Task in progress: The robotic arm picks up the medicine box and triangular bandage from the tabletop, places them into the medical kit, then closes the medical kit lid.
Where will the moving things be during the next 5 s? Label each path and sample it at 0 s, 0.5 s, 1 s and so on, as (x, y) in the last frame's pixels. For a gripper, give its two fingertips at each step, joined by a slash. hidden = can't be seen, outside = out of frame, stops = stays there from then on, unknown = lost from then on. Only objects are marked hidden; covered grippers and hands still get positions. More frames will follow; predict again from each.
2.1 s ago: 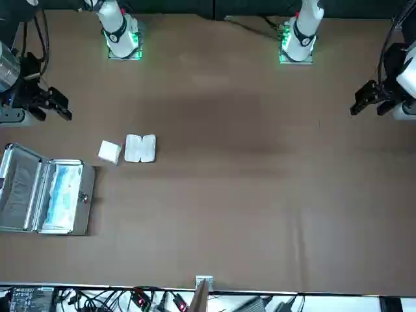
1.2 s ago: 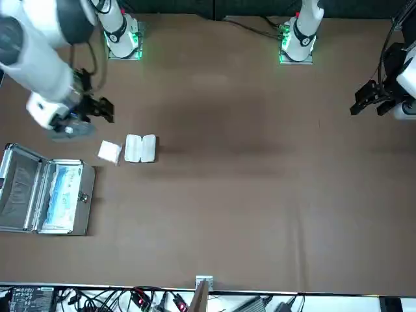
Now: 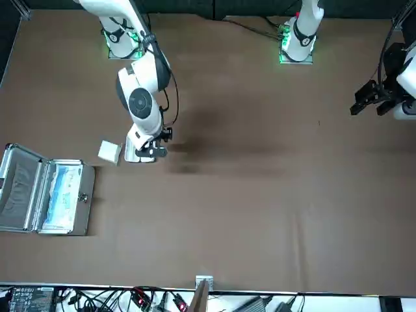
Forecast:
white plastic medicine box: (140, 148) (140, 148) (140, 148) (140, 148) (135, 149) (111, 147) (75, 149) (53, 160) (43, 170) (46, 175) (51, 177)
left gripper: (162, 142)/(147, 143) (158, 148)/(144, 148) (155, 147)/(145, 150) (152, 147)/(146, 150) (146, 147)/(141, 150) (124, 146)/(119, 148) (90, 148)/(85, 151) (67, 159)/(62, 161) (58, 167)/(52, 170) (60, 171)/(55, 174) (63, 173)/(58, 175)

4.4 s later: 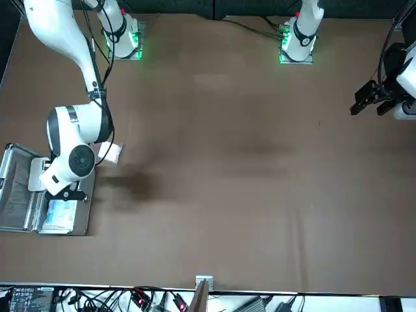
white plastic medicine box: (46, 174) (50, 176) (54, 179) (57, 179) stops
left gripper: (59, 171)/(54, 174) (62, 173)/(57, 175) (66, 174)/(61, 177) (72, 175)/(60, 175) (74, 174)/(57, 173) (90, 168)/(72, 167) (103, 164)/(85, 163) (115, 161)/(96, 159) (125, 159)/(106, 156) (123, 159)/(105, 155) (122, 158)/(104, 153)

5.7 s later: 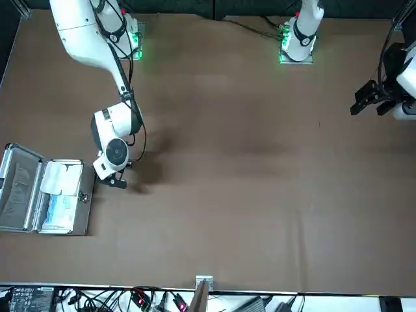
white triangular bandage packet: (110, 152) (110, 152) (110, 152) hidden hidden hidden (77, 181) (44, 195) (39, 205) (35, 207) hidden
left gripper: (120, 158)/(105, 153) (116, 157)/(109, 154) (114, 156)/(110, 154) (115, 159)/(111, 157) (113, 161)/(109, 160) (101, 165)/(97, 165) (72, 176)/(69, 182) (41, 191)/(37, 200) (36, 201)/(31, 209) (32, 201)/(28, 208) (39, 202)/(35, 208)

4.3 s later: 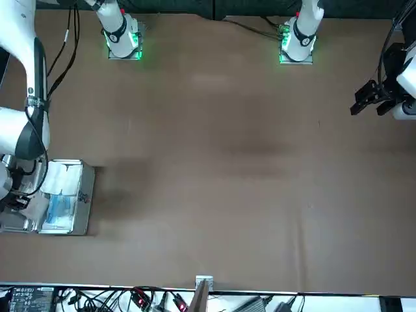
white triangular bandage packet: (35, 207) hidden hidden hidden hidden hidden (55, 207) stops
left gripper: (30, 200)/(25, 207) (37, 201)/(32, 208) (44, 203)/(40, 209) (51, 204)/(46, 209) (59, 206)/(47, 209) (65, 204)/(48, 205) (67, 192)/(47, 192) (56, 180)/(36, 180) (38, 175)/(17, 175) outside outside

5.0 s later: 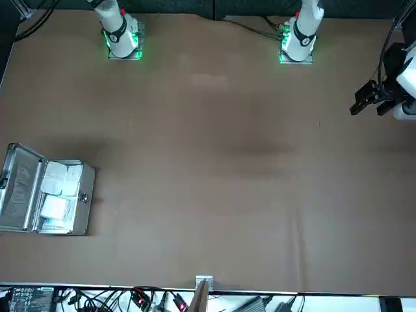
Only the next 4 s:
silver medical kit lid: (20, 188) (38, 191) (55, 195) stops
left gripper: outside outside (28, 186)/(4, 185) (35, 177)/(13, 177) (46, 165)/(28, 167) (52, 147)/(32, 150) (55, 127)/(29, 130) (59, 109)/(32, 111) (62, 100)/(35, 102)

